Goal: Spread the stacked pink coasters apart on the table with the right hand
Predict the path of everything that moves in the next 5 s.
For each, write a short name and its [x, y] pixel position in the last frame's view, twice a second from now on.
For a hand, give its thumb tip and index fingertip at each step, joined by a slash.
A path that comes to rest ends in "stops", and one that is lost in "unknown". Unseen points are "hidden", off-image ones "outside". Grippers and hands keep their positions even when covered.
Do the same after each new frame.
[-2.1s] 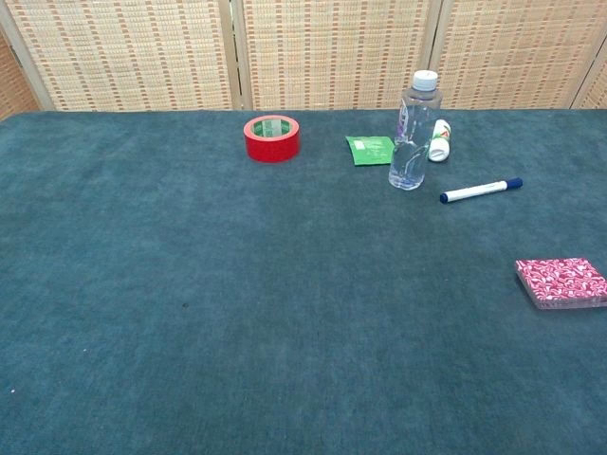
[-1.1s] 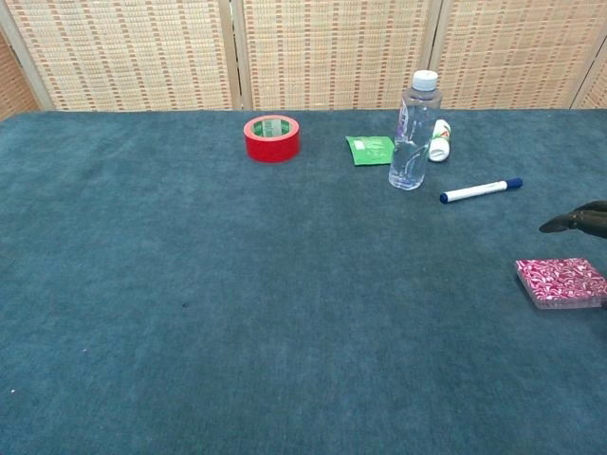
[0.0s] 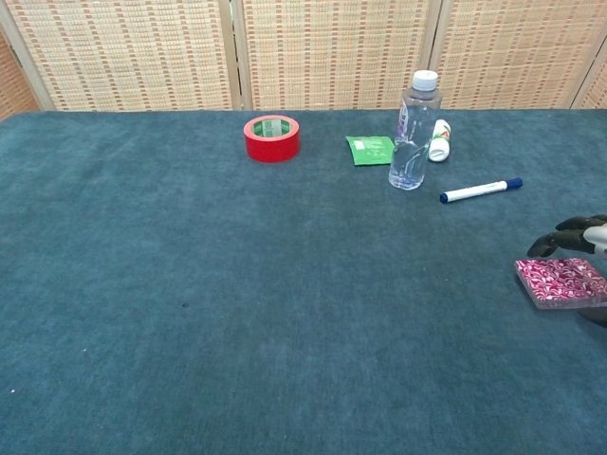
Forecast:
pink patterned coaster: [563, 280] [563, 280] [563, 280] [564, 282] [564, 282] [563, 279] [565, 269] [504, 252] [460, 282] [448, 292] [448, 292]
right robot hand: [580, 312]/[529, 254] [580, 310]/[533, 259] [578, 308]/[534, 261] [572, 306]/[531, 264] [569, 307]/[532, 263] [566, 303]/[532, 259] [569, 293]/[535, 248] [507, 277]/[475, 232] [469, 306]/[432, 263] [496, 309]/[438, 233] [555, 307]/[493, 229]

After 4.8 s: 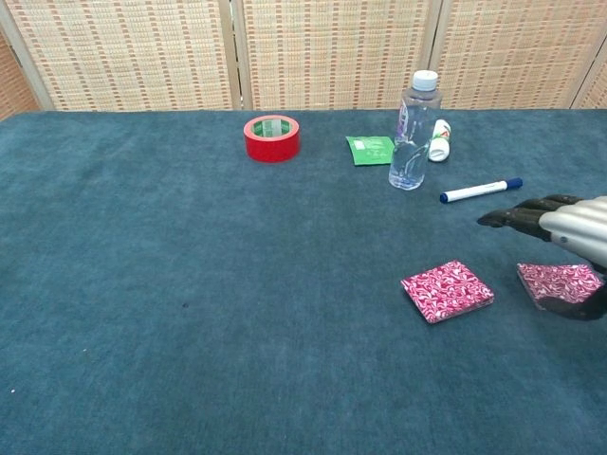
pink patterned coaster: [563, 285] [563, 285] [563, 285] [564, 286] [566, 287] [566, 287] [565, 288] [565, 285] [553, 257] [510, 233] [496, 241]
right robot hand: [540, 301]/[478, 222] [578, 317]/[516, 241] [569, 313]/[519, 254] [564, 311]/[521, 263] [564, 312]/[523, 267] [561, 311]/[524, 269] [557, 311]/[524, 268] [558, 308]/[524, 263] [545, 279]/[513, 235] [500, 253]/[474, 212] [494, 259]/[454, 200]

